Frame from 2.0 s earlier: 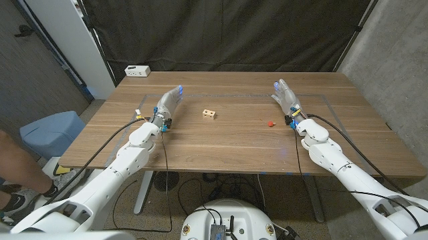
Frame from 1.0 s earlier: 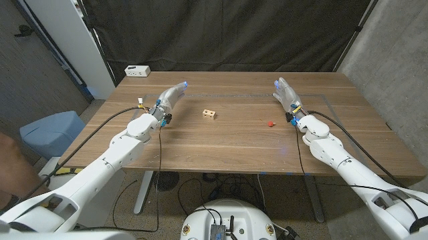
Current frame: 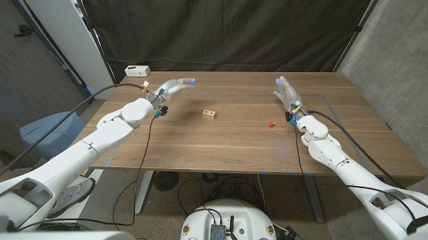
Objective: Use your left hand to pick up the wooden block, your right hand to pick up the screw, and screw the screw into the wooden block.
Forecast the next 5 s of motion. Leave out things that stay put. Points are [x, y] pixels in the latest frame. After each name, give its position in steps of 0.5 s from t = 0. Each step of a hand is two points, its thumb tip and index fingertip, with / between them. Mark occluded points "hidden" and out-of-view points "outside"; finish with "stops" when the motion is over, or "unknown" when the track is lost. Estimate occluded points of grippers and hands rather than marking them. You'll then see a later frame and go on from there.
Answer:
left hand: [186, 89]/[193, 81] [191, 92]/[198, 83] [197, 96]/[202, 84] [202, 99]/[206, 85] [200, 102]/[205, 89] [199, 105]/[206, 93] [200, 107]/[208, 95] [201, 109]/[209, 97] [202, 110]/[211, 98] [202, 113]/[212, 101] [204, 116]/[213, 103]
right hand: [274, 92]/[278, 81] [276, 93]/[280, 82] [278, 94]/[282, 82] [280, 95]/[284, 83] [280, 95]/[284, 83] [279, 96]/[283, 84] [279, 97]/[283, 86] stops

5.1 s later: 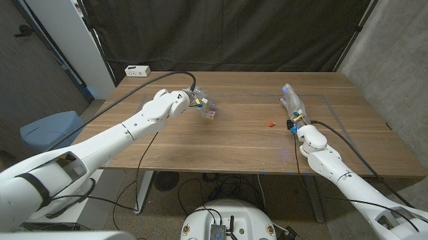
left hand: [204, 116]/[213, 104] [205, 117]/[213, 106] [205, 118]/[214, 108] [205, 119]/[215, 109] [206, 119]/[215, 109] [207, 119]/[215, 110] stops

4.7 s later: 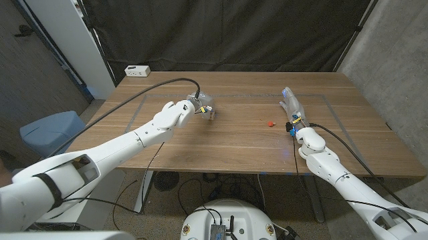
wooden block with holes: [209, 115] [209, 114] [209, 110] [210, 104] [213, 98] [216, 94] [217, 91] [220, 89] [222, 88] stops
left hand: [207, 119]/[212, 113] [207, 117]/[212, 111] [207, 114]/[212, 108] [209, 109]/[212, 102] [212, 103]/[213, 96] [215, 99]/[215, 92] [217, 96]/[217, 89] [219, 94]/[219, 88] [222, 92]/[222, 86] [224, 91]/[223, 84] [225, 91]/[224, 85]
right hand: [280, 103]/[284, 91] [280, 103]/[284, 92] [280, 102]/[284, 91] [281, 100]/[284, 89] [281, 97]/[284, 87] [282, 95]/[283, 85] [282, 94]/[282, 83] [283, 93]/[280, 83] [277, 89]/[278, 83] [274, 92]/[277, 84] [274, 97]/[275, 87]

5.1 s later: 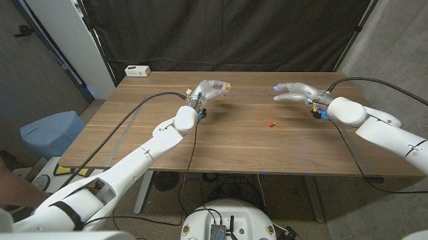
left hand: [225, 91]/[225, 85] [226, 92]/[225, 85] [227, 92]/[226, 85] [230, 93]/[227, 87] [232, 94]/[229, 87] stops
right hand: [274, 99]/[275, 88] [275, 103]/[273, 91] [276, 107]/[272, 95] [276, 111]/[272, 98] [276, 115]/[269, 101] [276, 118]/[267, 105] [275, 122]/[266, 108] [275, 124]/[265, 110] [274, 126]/[265, 112] [274, 128]/[265, 115] [274, 129]/[265, 116]

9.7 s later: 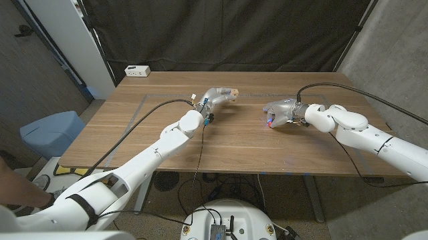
red-headed screw: [271, 124] [271, 124] [271, 124] [271, 124] [271, 124] [271, 124] [271, 124] [272, 122] [272, 117] [273, 110] [276, 103]
right hand: [272, 127]/[270, 121] [272, 127]/[270, 121] [272, 127]/[270, 121] [272, 127]/[270, 121] [272, 127]/[270, 121] [272, 127]/[270, 121] [272, 127]/[270, 121] [272, 125]/[270, 119] [272, 120]/[271, 114] [273, 114]/[273, 107] [275, 107]/[275, 101]

